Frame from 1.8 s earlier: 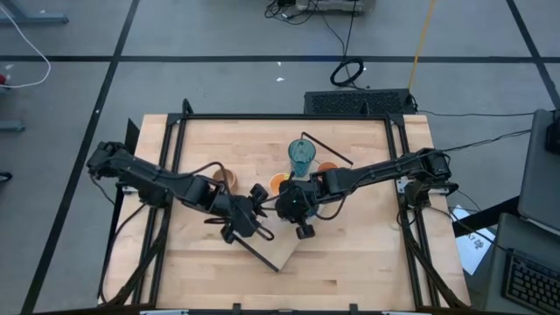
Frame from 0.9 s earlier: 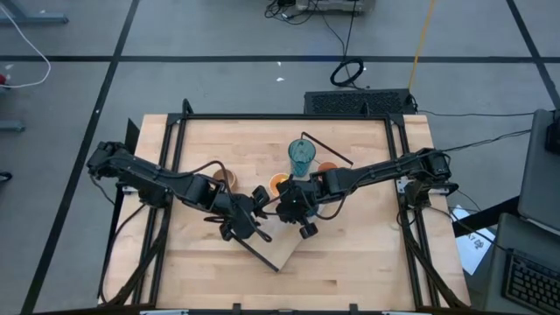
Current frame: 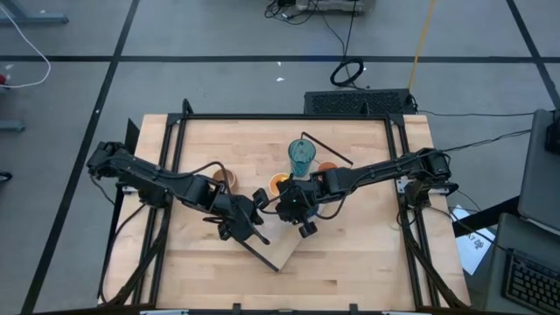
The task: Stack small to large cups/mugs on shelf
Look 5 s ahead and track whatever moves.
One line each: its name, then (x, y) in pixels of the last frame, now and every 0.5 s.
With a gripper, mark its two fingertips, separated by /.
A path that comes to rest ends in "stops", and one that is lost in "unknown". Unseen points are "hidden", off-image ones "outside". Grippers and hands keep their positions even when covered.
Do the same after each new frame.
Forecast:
clear glass cup: (276, 216) (276, 216) (276, 216) (276, 216) (276, 216) (276, 214) (268, 210) (261, 214) (257, 217) (259, 213) hidden
robot's left gripper: (263, 221)/(262, 221) (263, 221)/(263, 222) (263, 221)/(263, 222) (262, 222)/(262, 222) (259, 223)/(259, 223) (257, 218)/(257, 218) (251, 215)/(251, 215) (237, 219)/(237, 219) (240, 222)/(240, 222) (249, 222)/(249, 222) (251, 217)/(251, 217)
robot's right gripper: (283, 221)/(280, 214) (283, 222)/(278, 210) (287, 222)/(280, 207) (289, 217)/(283, 201) (295, 213)/(289, 196) (312, 211)/(311, 196) (317, 223)/(316, 211) (319, 233)/(319, 223) (325, 238)/(324, 228) stops

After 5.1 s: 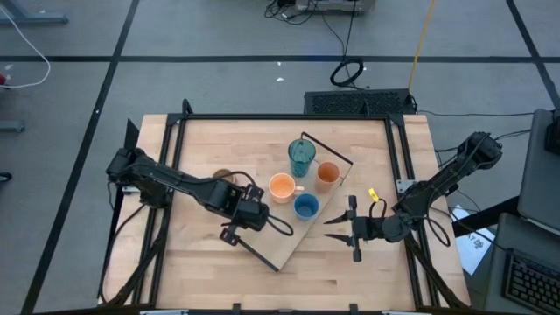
robot's left gripper: (251, 218)/(251, 218) (251, 221)/(251, 221) (254, 223)/(254, 224) (255, 221)/(252, 226) (252, 218)/(249, 223) (253, 214)/(250, 219) (249, 211)/(246, 216) (247, 202)/(244, 208) (228, 189)/(226, 195) (210, 180)/(209, 186) (205, 177)/(205, 183)

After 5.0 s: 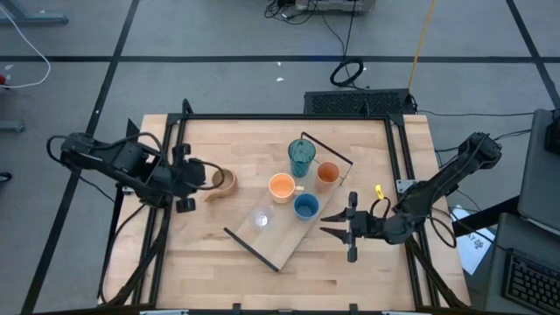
robot's left gripper: (205, 177)/(205, 183) (193, 178)/(194, 183) (197, 158)/(199, 163) (202, 147)/(204, 152) (194, 161)/(198, 168) (192, 174)/(199, 184) (195, 183)/(203, 196) (200, 185)/(209, 198) (201, 187)/(210, 198) (206, 192)/(208, 196) (206, 188)/(208, 193)

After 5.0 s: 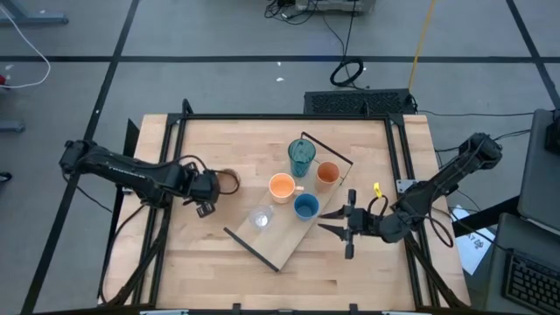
wooden cup with handle: (225, 182) (231, 173) (241, 176) (254, 179) (266, 174) (271, 165) (273, 166) (275, 171) stops
robot's left gripper: (206, 188)/(208, 193) (210, 175)/(212, 181) (221, 174)/(222, 181) (234, 188)/(234, 194) (247, 168)/(248, 174) (250, 159)/(251, 164) (253, 164)/(254, 170) (256, 174)/(257, 180) (257, 174)/(258, 180) (256, 178)/(257, 184) (257, 179)/(258, 185)
robot's right gripper: (318, 224)/(319, 218) (309, 212)/(311, 206) (288, 215)/(290, 209) (289, 217)/(291, 211) (275, 209)/(277, 201) (272, 198)/(275, 184) (274, 189)/(276, 178) (277, 187)/(277, 179) (277, 185)/(277, 181) stops

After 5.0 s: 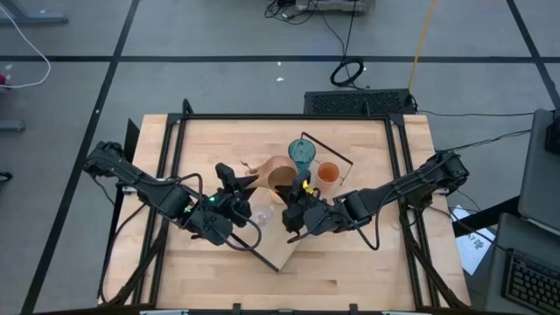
wooden cup with handle: (276, 173) (278, 174) (283, 179) (291, 193) (293, 216) (292, 218) (289, 223) (289, 226) stops
robot's left gripper: (257, 179)/(258, 185) (256, 178)/(259, 192) (238, 178)/(242, 192) (230, 176)/(234, 188) (222, 172)/(226, 183) (222, 174)/(227, 185) stops
robot's right gripper: (276, 185)/(276, 184) (277, 189)/(277, 188) (282, 188)/(282, 187) (288, 204)/(288, 202) (296, 233)/(296, 231) (296, 235)/(296, 233) (292, 239)/(292, 238) (291, 246)/(291, 244) stops

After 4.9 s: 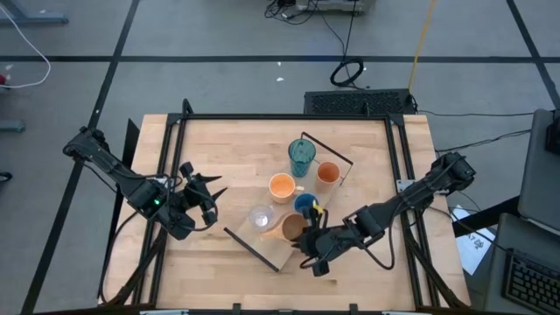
wooden cup with handle: (288, 228) (288, 234) (286, 239) (283, 241) stops
robot's right gripper: (291, 244)/(291, 242) (291, 249)/(290, 247) (290, 253)/(290, 251) (289, 255)/(288, 253) (287, 253)/(286, 248) (284, 254)/(281, 242) (294, 257)/(291, 245) (306, 269)/(305, 261) (294, 273)/(294, 270) (283, 261)/(283, 259) (281, 255)/(281, 253)

